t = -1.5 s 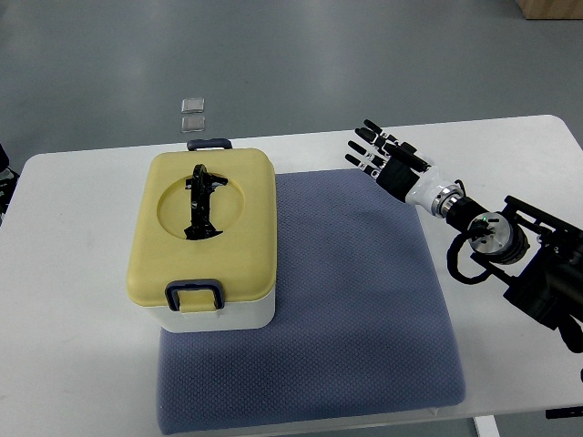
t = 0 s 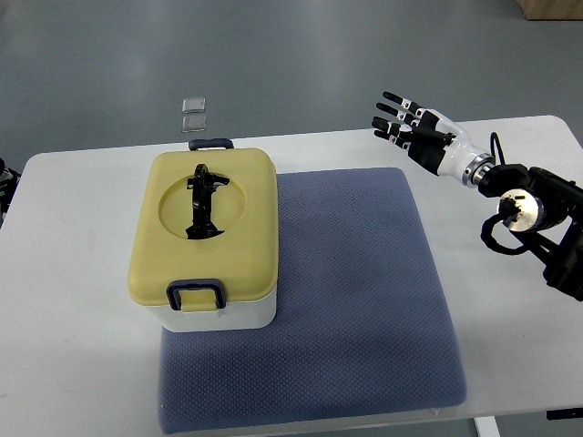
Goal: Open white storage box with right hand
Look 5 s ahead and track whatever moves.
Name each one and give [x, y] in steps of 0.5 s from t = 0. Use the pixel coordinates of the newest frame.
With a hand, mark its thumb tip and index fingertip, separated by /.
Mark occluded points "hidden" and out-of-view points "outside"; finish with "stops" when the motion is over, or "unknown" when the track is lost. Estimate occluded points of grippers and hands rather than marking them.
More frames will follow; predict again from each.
yellow lid with black handle: [204, 224] [204, 224] [204, 224] [204, 224] [204, 224] [204, 224] [204, 224] [204, 224] [204, 223] [202, 215] [226, 134]
white and black five-fingered robot hand: [400, 136]/[384, 94] [360, 105]/[353, 41] [291, 136]/[229, 67] [236, 189]/[139, 163] [232, 197]/[139, 179] [227, 202]/[138, 191] [221, 202]/[140, 193] [219, 207]/[156, 203] [213, 196]/[182, 203] [198, 179]/[172, 187] [254, 77]/[224, 75]

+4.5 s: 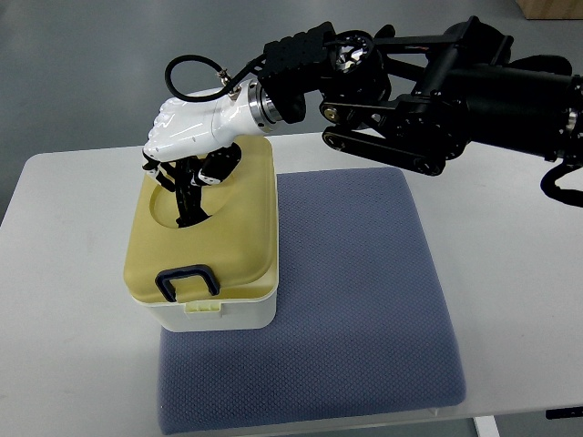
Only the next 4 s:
yellow lid with black handle: [201, 216] [225, 134] [396, 143] [402, 210] [365, 230] [378, 250] stops
white and black five-fingered robot hand: [198, 180]/[171, 188] [253, 77]/[223, 75] [407, 102]/[375, 98] [425, 177]/[398, 169] [398, 200]/[359, 184] [394, 217]/[324, 174] [391, 192]/[330, 138] [373, 128]/[343, 62] [399, 111]/[373, 76]

